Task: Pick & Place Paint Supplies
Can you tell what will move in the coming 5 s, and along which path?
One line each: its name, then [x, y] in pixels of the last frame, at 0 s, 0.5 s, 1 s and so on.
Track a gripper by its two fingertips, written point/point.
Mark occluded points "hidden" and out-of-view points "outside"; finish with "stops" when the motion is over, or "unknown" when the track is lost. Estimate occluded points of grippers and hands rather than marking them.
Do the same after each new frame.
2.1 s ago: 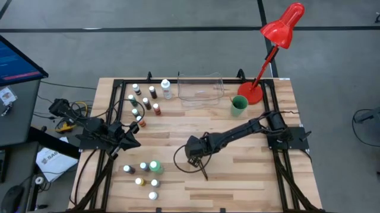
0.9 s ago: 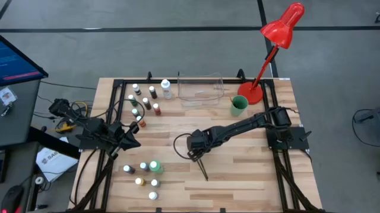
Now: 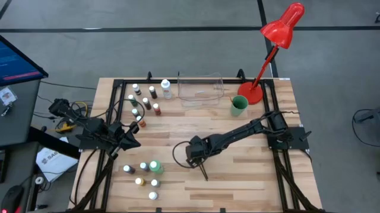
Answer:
white-tipped paintbrush: [202, 166] [201, 166] [207, 159] [213, 153] [202, 141] [188, 128] [180, 129] [174, 133] [172, 134] [172, 134] hidden
robot's right gripper: [197, 157]/[201, 153] [200, 155]/[202, 153] [206, 151]/[206, 151] [208, 144]/[208, 144] [216, 111]/[216, 111] [221, 106]/[221, 106] [198, 139]/[202, 134] [179, 144]/[183, 138] [178, 146]/[182, 140] [181, 142]/[182, 142] [173, 143]/[176, 138]

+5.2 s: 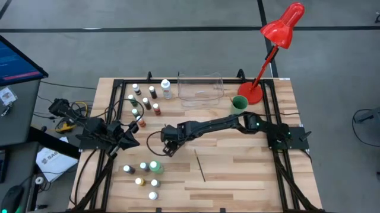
white-tipped paintbrush: hidden hidden hidden hidden hidden hidden hidden hidden hidden [245, 113] [253, 133]
robot's right gripper: [172, 145]/[176, 139] [176, 145]/[179, 142] [184, 144]/[184, 144] [197, 139]/[197, 139] [210, 129]/[210, 129] [227, 119]/[227, 119] [247, 120]/[247, 120] [256, 120]/[256, 120] [255, 119]/[255, 119] [254, 118]/[255, 118] [253, 117]/[257, 115]

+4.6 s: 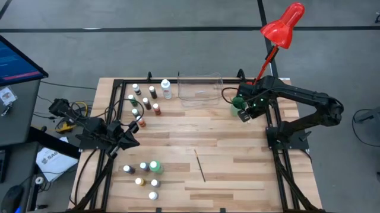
white-tipped paintbrush: [245, 113] [254, 133] [257, 132] [257, 132] [257, 132] [257, 132] [257, 132] [257, 132] [254, 133] [240, 139] [232, 142]
robot's right gripper: [253, 117]/[254, 117] [252, 118]/[256, 116] [247, 126]/[253, 122] [248, 123]/[254, 120] [246, 123]/[251, 120] [243, 120]/[249, 117] [247, 113]/[253, 112] [252, 119]/[256, 119] [250, 124]/[251, 124] [234, 132]/[234, 132] [230, 132]/[234, 131]

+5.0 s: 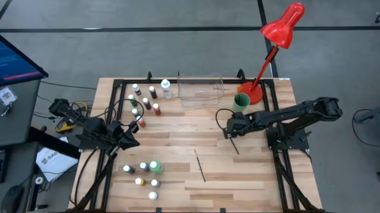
white-tipped paintbrush: [232, 142] [224, 147] [220, 149] [219, 150] [219, 150] [218, 152] [225, 142] [237, 123] [248, 105] stops
robot's right gripper: [230, 132]/[234, 131] [218, 134]/[223, 131] [212, 140]/[216, 136] [208, 140]/[213, 136] [211, 143]/[215, 140] [214, 141]/[214, 141] [213, 121]/[213, 121] [240, 86]/[240, 86] [254, 82]/[254, 82] [259, 83]/[259, 83] [256, 86]/[257, 86]

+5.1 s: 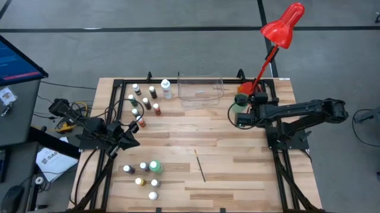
white-tipped paintbrush: [249, 106] hidden [240, 100] [240, 101] [240, 101] [240, 101] [240, 101] [240, 101] hidden hidden hidden
thin orange-tipped paintbrush: [200, 166] [200, 166] [200, 166] [200, 166] [200, 166] [200, 166] [208, 160] [214, 119] [238, 93] [242, 93] [240, 98]
robot's right gripper: [255, 86]/[257, 86] [230, 94]/[238, 90] [200, 140]/[205, 135] [193, 153]/[198, 145] [193, 152]/[198, 146] [195, 157]/[198, 152] [197, 150]/[197, 150] [191, 121]/[191, 121] [234, 78]/[234, 78] [247, 82]/[247, 82] [246, 82]/[246, 82]

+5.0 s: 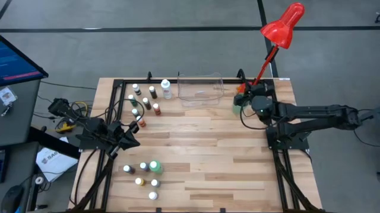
robot's left gripper: [140, 145]/[140, 145] [140, 145]/[140, 145] [140, 145]/[140, 145] [135, 141]/[135, 141] [127, 129]/[127, 129] [127, 116]/[127, 116] [129, 110]/[129, 110] [127, 107]/[127, 107] [129, 103]/[128, 103] [153, 120]/[153, 120] [165, 142]/[165, 142]
robot's right gripper: [246, 82]/[246, 82] [244, 83]/[247, 82] [235, 83]/[243, 79] [231, 88]/[237, 84] [223, 102]/[227, 98] [217, 114]/[221, 110] [217, 118]/[221, 113] [215, 123]/[217, 118] [240, 114]/[240, 109] [260, 112]/[259, 108] [263, 118]/[262, 117]

